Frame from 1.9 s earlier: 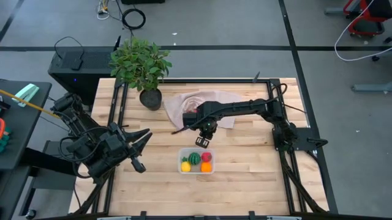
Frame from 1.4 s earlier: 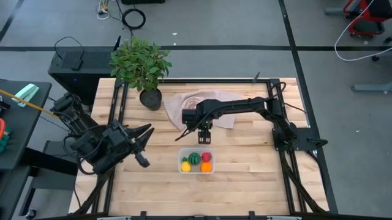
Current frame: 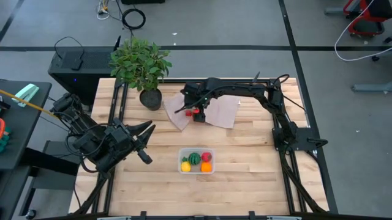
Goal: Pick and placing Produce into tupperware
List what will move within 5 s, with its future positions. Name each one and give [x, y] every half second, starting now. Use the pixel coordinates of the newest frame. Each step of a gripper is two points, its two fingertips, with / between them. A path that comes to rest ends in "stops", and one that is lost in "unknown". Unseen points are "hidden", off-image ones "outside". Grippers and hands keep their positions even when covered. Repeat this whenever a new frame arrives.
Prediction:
red bell pepper: [196, 113] [196, 113] [196, 113] [196, 113] [196, 113] [196, 113] [195, 116] [195, 120] [195, 154] [194, 162] hidden
robot's right gripper: [195, 118]/[196, 106] [192, 119]/[194, 107] [194, 121]/[196, 109] [197, 123]/[198, 111] [195, 123]/[197, 111] [195, 122]/[196, 113] [195, 123]/[196, 113] [193, 128]/[193, 118] [193, 162]/[193, 150] [192, 171]/[192, 158] [197, 173]/[197, 160]

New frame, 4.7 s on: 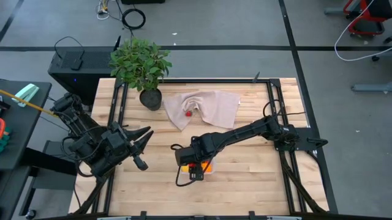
robot's left gripper: [151, 127]/[153, 131] [150, 128]/[153, 132] [150, 128]/[153, 132] [150, 128]/[153, 132] [150, 128]/[153, 132] [150, 128]/[153, 132] [150, 128]/[153, 131] [151, 127]/[153, 131] [153, 118]/[156, 121] [155, 103]/[159, 105] [159, 92]/[162, 94]
robot's right gripper: [192, 170]/[193, 157] [198, 171]/[199, 158] [193, 169]/[196, 157] [193, 168]/[196, 156] [192, 167]/[196, 155] [192, 169]/[196, 153] [202, 167]/[204, 158] [206, 162]/[206, 162] [215, 134]/[215, 133] [234, 107]/[234, 107] [264, 97]/[264, 97]

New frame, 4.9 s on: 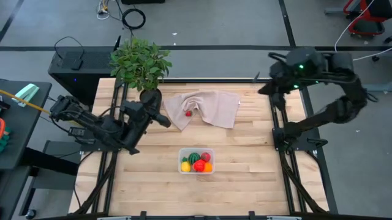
robot's left gripper: [157, 93]/[161, 94] [174, 91]/[178, 92] [197, 73]/[203, 75] [200, 77]/[207, 81] [197, 101]/[205, 103] [200, 119]/[208, 121] [192, 116]/[202, 118] [187, 117]/[198, 118] [186, 110]/[196, 112] stops
robot's right gripper: [257, 93]/[257, 93] [278, 114]/[278, 114] [281, 117]/[281, 117] stops

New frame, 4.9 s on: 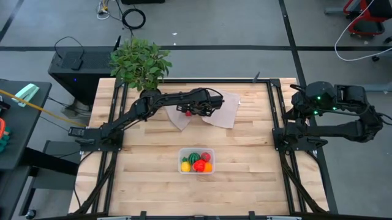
robot's left gripper: [186, 110]/[197, 112] [184, 115]/[194, 117] [184, 116]/[194, 118] [187, 114]/[197, 116] [186, 112]/[196, 113] [188, 111]/[194, 112] [190, 111]/[193, 112] [191, 111]/[191, 111] [189, 112]/[189, 112] [190, 108]/[190, 108] [195, 119]/[195, 119]

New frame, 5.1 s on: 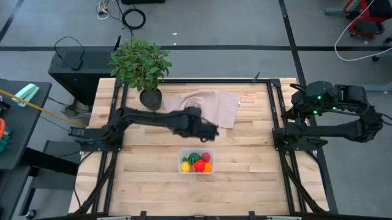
robot's left gripper: [196, 124]/[196, 124] [198, 150]/[198, 150] [188, 157]/[188, 157] [190, 168]/[190, 168] [190, 157]/[190, 157] [190, 154]/[190, 154] [191, 153]/[191, 153] [190, 153]/[191, 154] [190, 152]/[195, 154] [234, 140]/[234, 141] [252, 115]/[252, 116]

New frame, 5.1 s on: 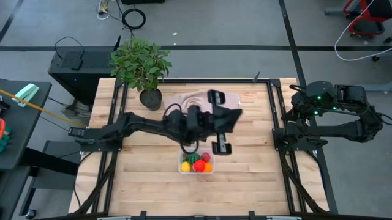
robot's left gripper: [241, 109]/[241, 109] [233, 101]/[233, 102] [230, 110]/[230, 110] [188, 101]/[188, 102] [156, 98]/[156, 98] [138, 98]/[138, 99] [140, 100]/[140, 101] [126, 100]/[126, 100] [99, 98]/[99, 98] [86, 98]/[86, 98] [119, 102]/[119, 102]

